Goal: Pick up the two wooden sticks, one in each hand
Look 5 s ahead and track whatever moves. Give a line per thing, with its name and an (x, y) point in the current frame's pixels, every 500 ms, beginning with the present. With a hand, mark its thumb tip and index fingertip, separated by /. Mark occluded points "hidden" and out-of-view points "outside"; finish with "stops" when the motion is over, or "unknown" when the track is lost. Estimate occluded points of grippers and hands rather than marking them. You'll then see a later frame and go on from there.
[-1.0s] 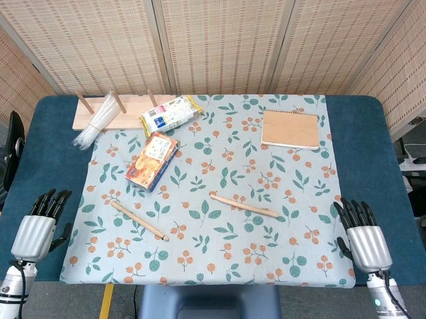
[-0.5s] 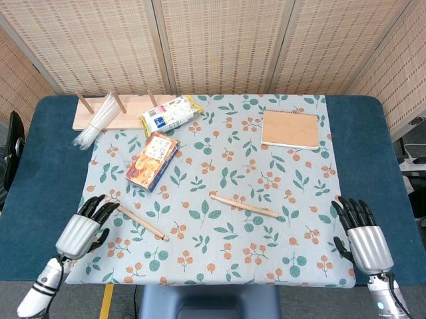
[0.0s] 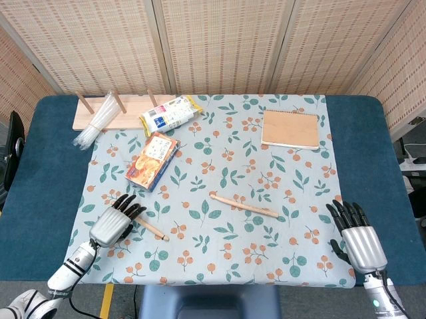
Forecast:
wooden stick: (140, 221) (140, 221) (138, 223) (138, 223) (138, 223) (138, 218) (114, 206) (114, 206) (114, 207) (114, 207) (116, 203)
wooden stick: (244, 205) (244, 205) (244, 205) (244, 205) (244, 205) (244, 205) (244, 205) (244, 205) (245, 209) (244, 213) (240, 216)
left robot hand: (132, 226)/(145, 208) (130, 222)/(138, 208) (124, 220)/(130, 209) (123, 220)/(129, 209) (123, 221)/(128, 211) (122, 219)/(125, 209) (98, 210)/(100, 199) (98, 211)/(100, 200) (99, 211)/(100, 201) (99, 211)/(100, 201) (100, 208)/(102, 198)
right robot hand: (332, 240)/(327, 205) (330, 242)/(326, 206) (329, 243)/(325, 207) (329, 243)/(324, 207) (329, 244)/(323, 208) (317, 243)/(310, 209) (271, 223)/(262, 197) (253, 215)/(246, 199) (253, 217)/(249, 203) (251, 218)/(248, 205) (249, 220)/(246, 207)

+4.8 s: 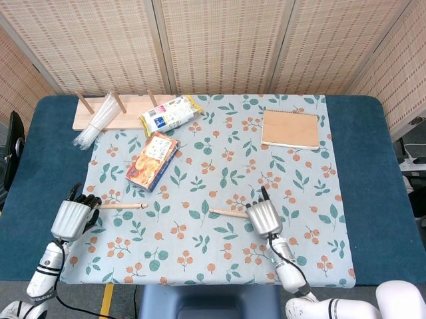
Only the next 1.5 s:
wooden stick: (114, 207) (117, 197) (142, 197) (156, 205)
wooden stick: (244, 215) (235, 218) (201, 220) (190, 216)
left robot hand: (99, 211)/(100, 201) (103, 203)/(105, 194) (129, 205)/(132, 196) (141, 211)/(144, 203)
right robot hand: (250, 218)/(248, 205) (247, 224)/(244, 209) (216, 225)/(213, 211) (207, 222)/(203, 207)

